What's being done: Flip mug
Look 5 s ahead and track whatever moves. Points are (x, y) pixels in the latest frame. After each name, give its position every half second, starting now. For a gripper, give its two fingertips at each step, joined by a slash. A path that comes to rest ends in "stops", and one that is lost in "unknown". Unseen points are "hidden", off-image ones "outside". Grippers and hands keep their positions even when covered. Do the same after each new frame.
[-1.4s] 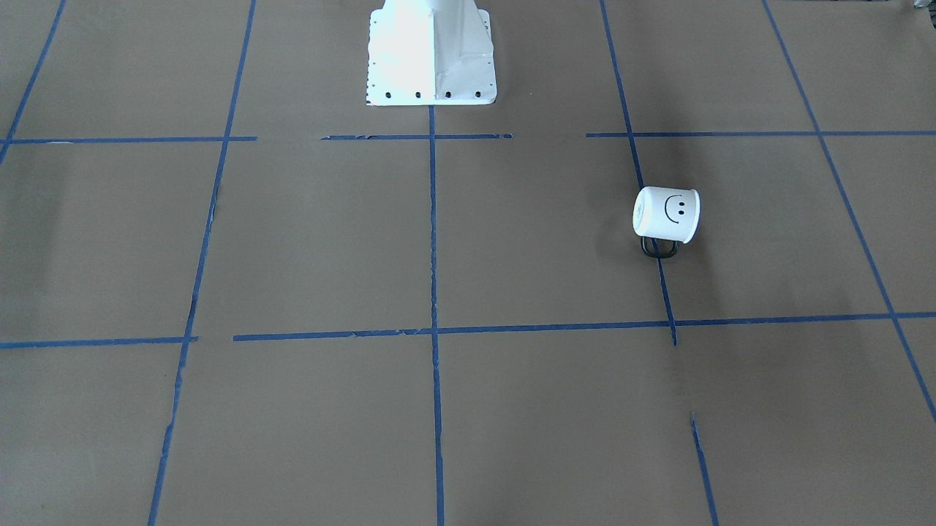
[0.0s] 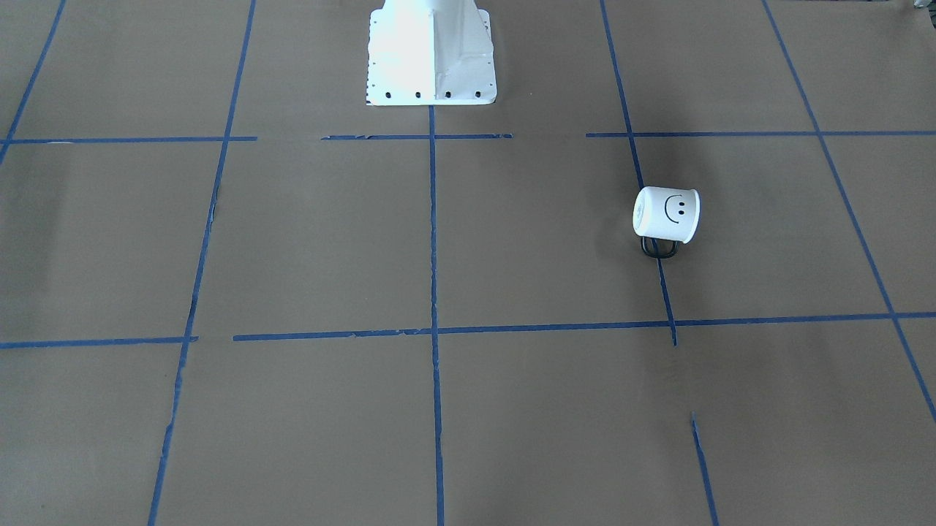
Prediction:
white smiley mug with black handle: (667, 218) (667, 218) (667, 218) (667, 218) (667, 218) (666, 217) (661, 213) (650, 210) (628, 210) (590, 212) (544, 227)
robot's left gripper: outside (934, 204)/(880, 198) (854, 198)/(812, 195) (783, 186)/(755, 170) (728, 206)/(707, 181) (681, 202)/(669, 170) (663, 204)/(656, 174) (653, 202)/(650, 190) (624, 190)/(624, 189) (582, 196)/(582, 195) (520, 227)/(519, 227)

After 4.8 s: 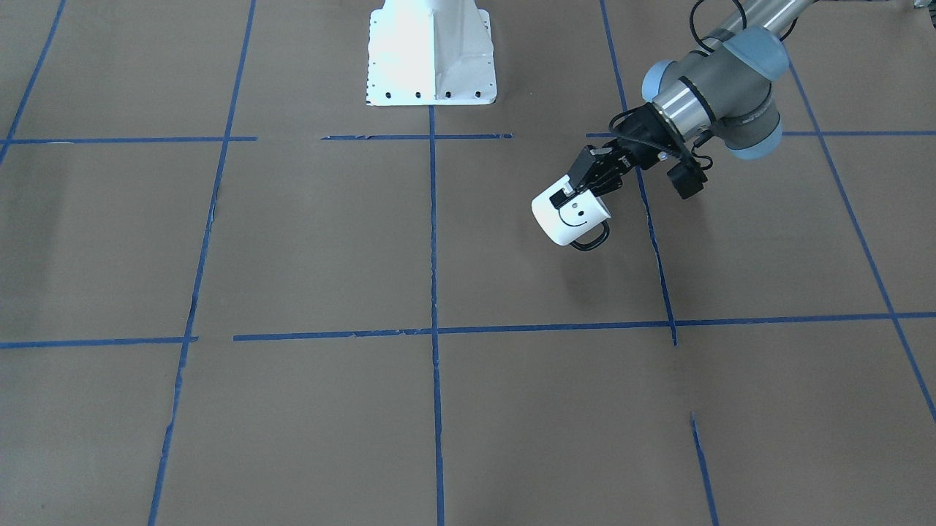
white smiley mug with black handle: (570, 213) (518, 240) (487, 241) (459, 240) stops
robot's left gripper: (553, 207)/(552, 206) (494, 241)/(492, 241) (445, 259)/(443, 259) (442, 240)/(424, 244) (473, 212)/(417, 220) (667, 220)/(605, 219) (935, 224)/(861, 215) outside outside stops

